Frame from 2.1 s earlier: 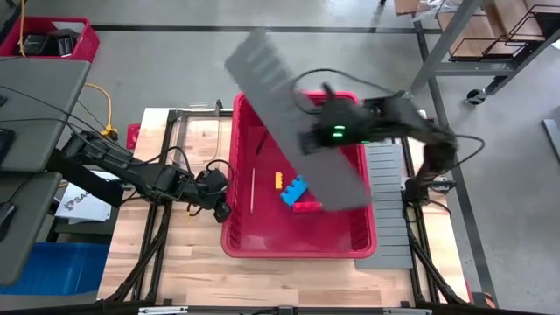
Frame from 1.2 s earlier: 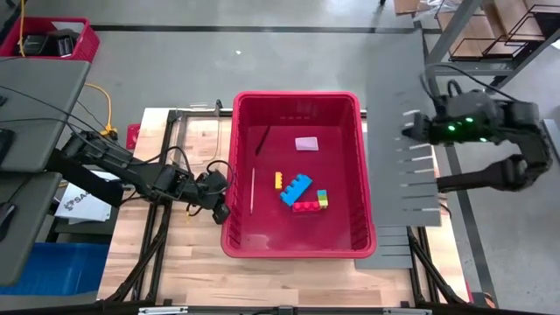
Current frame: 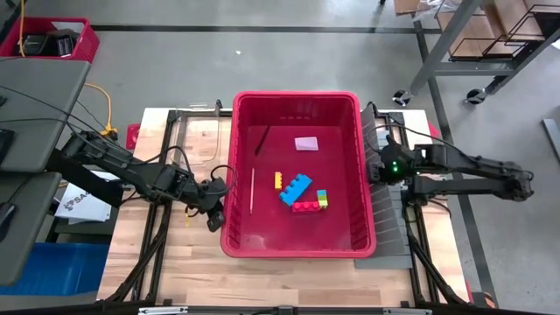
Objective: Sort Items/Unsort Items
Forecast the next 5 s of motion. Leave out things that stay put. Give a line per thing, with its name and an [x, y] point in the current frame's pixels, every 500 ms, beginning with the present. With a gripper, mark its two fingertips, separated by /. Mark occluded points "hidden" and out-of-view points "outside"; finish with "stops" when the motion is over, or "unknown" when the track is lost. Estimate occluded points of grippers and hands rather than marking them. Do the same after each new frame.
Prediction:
gray slotted lid panel: [379, 179] [382, 182] [378, 186] [375, 189] [372, 192] stops
large pink plastic bin: [298, 174] [298, 174] [288, 175] [278, 175] [268, 176] stops
large blue toy brick: [296, 190] [296, 190] [288, 190] [279, 190] [271, 191] stops
small yellow toy brick: [278, 180] [278, 180] [270, 181] [261, 181] [253, 182] stops
red toy brick with blue base: [306, 207] [306, 207] [298, 207] [289, 208] [280, 208] stops
lime and blue toy brick: [322, 199] [322, 199] [314, 199] [305, 200] [297, 200] stops
black pen: [262, 141] [262, 141] [254, 141] [246, 141] [238, 142] stops
thin white stick: [253, 191] [253, 191] [243, 191] [232, 191] [222, 191] [225, 191] stops
pale pink paper slip: [306, 144] [306, 144] [299, 144] [291, 144] [283, 144] stops
robot's left gripper: [228, 213]/[228, 213] [227, 216]/[227, 216] [226, 213]/[226, 213] [200, 174]/[200, 174] [199, 179]/[199, 179] stops
robot's right gripper: [369, 182]/[369, 182] [383, 175]/[389, 175] [393, 157]/[398, 157] [359, 162]/[359, 162] [340, 173]/[340, 173] [395, 176]/[395, 176] [393, 169]/[393, 169] [405, 161]/[405, 161] [396, 160]/[396, 160] [389, 146]/[389, 146] [354, 95]/[355, 95]

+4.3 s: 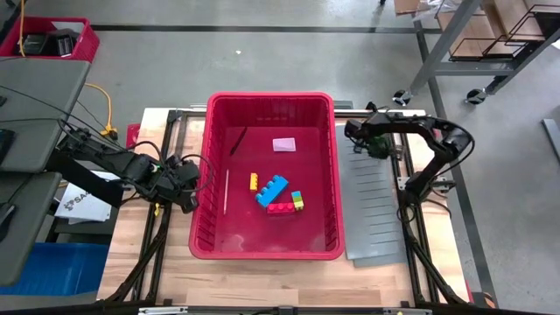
large pink plastic bin: [268, 176] [269, 176] [271, 176] [273, 177] [280, 178] stops
large blue toy brick: [271, 191] [273, 191] [274, 191] [275, 191] [278, 193] [279, 194] [280, 192] [279, 190] [272, 176] [264, 162] [256, 149]
red toy brick with blue base: [280, 208] [282, 208] [283, 208] [285, 208] [291, 207] stops
robot's left gripper: [199, 184]/[199, 184] [200, 182]/[200, 182] [203, 181]/[203, 181] [202, 179]/[205, 183] [202, 177]/[207, 185] [201, 175]/[208, 186] [200, 175]/[206, 187] [200, 175]/[206, 187] [202, 173]/[207, 186] [198, 148]/[201, 165] [228, 136]/[232, 159]
robot's right gripper: [381, 158]/[381, 158] [387, 118]/[387, 118] [315, 89]/[316, 88] [272, 162]/[275, 147] [279, 192]/[277, 178] [280, 197]/[274, 184] [287, 196]/[281, 184] [290, 198]/[283, 186] [280, 185]/[280, 184] [286, 158]/[286, 157] [266, 152]/[266, 152]

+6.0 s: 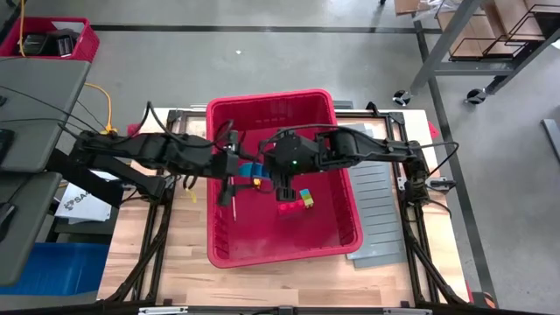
large blue toy brick: [254, 171] [252, 172] [234, 163] [172, 121] [188, 138] [195, 148] stops
small yellow toy brick: [257, 180] [257, 180] [257, 180] [257, 180] [257, 180] [257, 180] [257, 180] [257, 180] [257, 180] [254, 176] [208, 117]
robot's left gripper: [261, 161]/[258, 184] [261, 169]/[260, 179] [238, 160]/[238, 169] [172, 116]/[179, 119] [181, 133]/[188, 134] [182, 127]/[202, 131] [219, 110]/[234, 119] [248, 157]/[262, 169] [253, 178]/[267, 189] [261, 178]/[264, 181] [215, 123]/[219, 125]
robot's right gripper: [264, 171]/[264, 171] [264, 171]/[264, 171] [268, 156]/[270, 146] [274, 149]/[280, 137] [273, 149]/[280, 137] [274, 150]/[280, 138] [278, 151]/[284, 140] [295, 134]/[304, 123] [309, 125]/[318, 115] [309, 133]/[318, 122] [312, 132]/[321, 121]

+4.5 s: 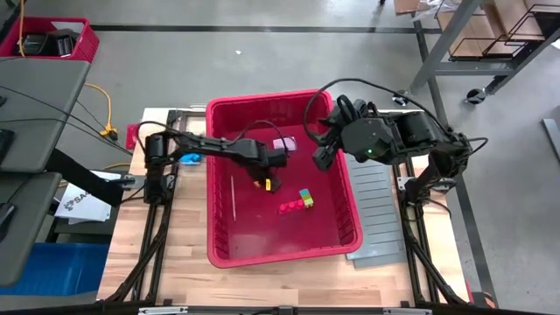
large pink plastic bin: [280, 178] [280, 178] [280, 178] [281, 178] [281, 178] [281, 178] [281, 177] [280, 176] [283, 181] [290, 200] [291, 206]
small yellow toy brick: [257, 180] [211, 121] [205, 139] [202, 162] stops
red toy brick with blue base: [291, 207] [291, 207] [291, 207] [291, 207] [291, 207] [291, 207] [291, 206] [291, 205] [294, 210] [300, 230] [302, 235]
lime and blue toy brick: [306, 198] [306, 198] [307, 198] [307, 199] [307, 199] [307, 199] [307, 198] [306, 196] [309, 200] [315, 219] [317, 224]
thin white stick: [234, 198] [234, 198] [234, 198] [234, 198] [234, 198] [234, 198] [234, 197] [234, 195] [235, 201] [241, 217] [242, 221]
pale pink paper slip: [284, 144] [284, 144] [286, 144] [287, 144] [287, 144] [287, 144] [286, 144] [285, 143] [288, 147] [295, 161] [297, 165]
robot's left gripper: [261, 180]/[264, 182] [223, 126]/[227, 128] [190, 137]/[196, 137] [194, 120]/[209, 119] [234, 112]/[248, 118] [239, 134]/[249, 144] [239, 139]/[250, 148] [237, 145]/[248, 152] [248, 159]/[249, 160] [262, 152]/[263, 152] [199, 116]/[199, 116]

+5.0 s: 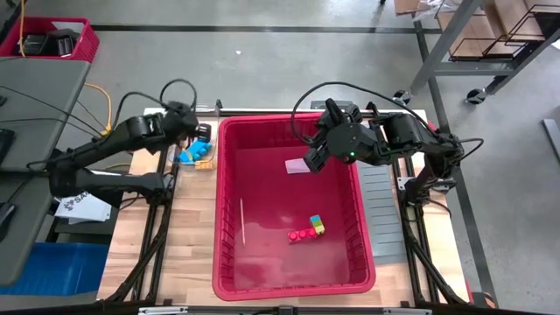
red toy brick with blue base: [302, 235] [302, 235] [302, 235] [302, 235] [302, 235] [302, 235] [302, 227] [286, 176] [273, 135] stops
robot's left gripper: [196, 118]/[197, 118] [189, 135]/[197, 135] [206, 119]/[216, 123] [208, 142]/[216, 152] [209, 143]/[217, 154] [210, 144]/[217, 156] [207, 138]/[214, 150] [188, 110]/[193, 124] [238, 122]/[240, 137] [261, 131]/[258, 147] [278, 149]/[273, 163]
robot's right gripper: [304, 136]/[313, 126] [304, 137]/[313, 127] [303, 162]/[309, 149] [302, 228]/[301, 214] [296, 246]/[293, 230] [294, 243]/[292, 228] [301, 245]/[299, 238] [286, 196]/[288, 189] [261, 126]/[263, 120] [263, 139]/[264, 132] [262, 142]/[263, 135]

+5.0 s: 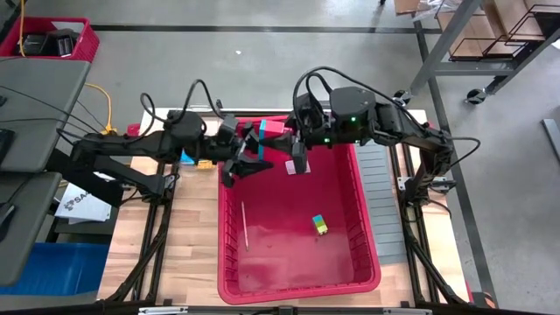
red toy brick with blue base: [272, 137] [264, 135] [232, 133] [186, 133] [202, 150] stops
lime and blue toy brick: [320, 225] [320, 225] [320, 225] [320, 225] [320, 225] [320, 225] [320, 225] [320, 224] [319, 225] [301, 204] [277, 137]
robot's left gripper: [278, 149]/[273, 163] [278, 146]/[276, 153] [218, 119]/[223, 124] [182, 142]/[189, 142] [184, 141]/[204, 143] [208, 110]/[219, 116] [216, 121]/[227, 130] [218, 122]/[227, 132] [219, 123]/[228, 132] [218, 120]/[226, 131] [221, 117]/[218, 131]
robot's right gripper: [262, 142]/[263, 135] [259, 149]/[263, 135] [283, 130]/[286, 109] [280, 135]/[284, 113] [287, 130]/[290, 108] [315, 184]/[325, 167] [326, 228]/[342, 216] [310, 225]/[326, 217] [308, 232]/[324, 224] [294, 217]/[299, 213] [265, 141]/[271, 137]

